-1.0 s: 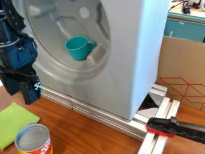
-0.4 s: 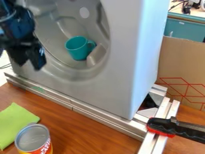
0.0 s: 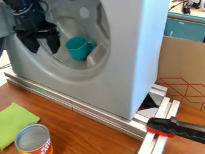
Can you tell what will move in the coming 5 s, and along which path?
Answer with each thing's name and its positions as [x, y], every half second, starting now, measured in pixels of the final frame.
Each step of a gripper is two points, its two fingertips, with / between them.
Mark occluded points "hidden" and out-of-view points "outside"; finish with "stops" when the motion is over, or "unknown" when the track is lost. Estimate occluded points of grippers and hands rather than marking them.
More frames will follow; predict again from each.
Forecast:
teal cup: [79, 48] [79, 48] [79, 48] [79, 48] [79, 49] [79, 49] [74, 51] [68, 64] [64, 83] [67, 102] [74, 120]
black robot gripper: [35, 53]/[54, 53] [49, 50]/[69, 46] [53, 50]/[73, 46] [57, 52]/[76, 46] [58, 53]/[77, 48] [63, 54]/[75, 50] [60, 55]/[66, 52] [54, 65]/[58, 65] [50, 81]/[55, 82] [55, 97]/[59, 99] [66, 112]/[69, 115]

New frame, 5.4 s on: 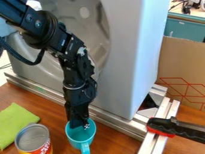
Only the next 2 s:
teal cup: [81, 134] [77, 137] [75, 137] [74, 137] [73, 137]
black robot gripper: [74, 125]/[76, 128] [72, 127]/[74, 130] [70, 128]/[72, 132] [68, 123]/[71, 131] [56, 113]/[61, 124]

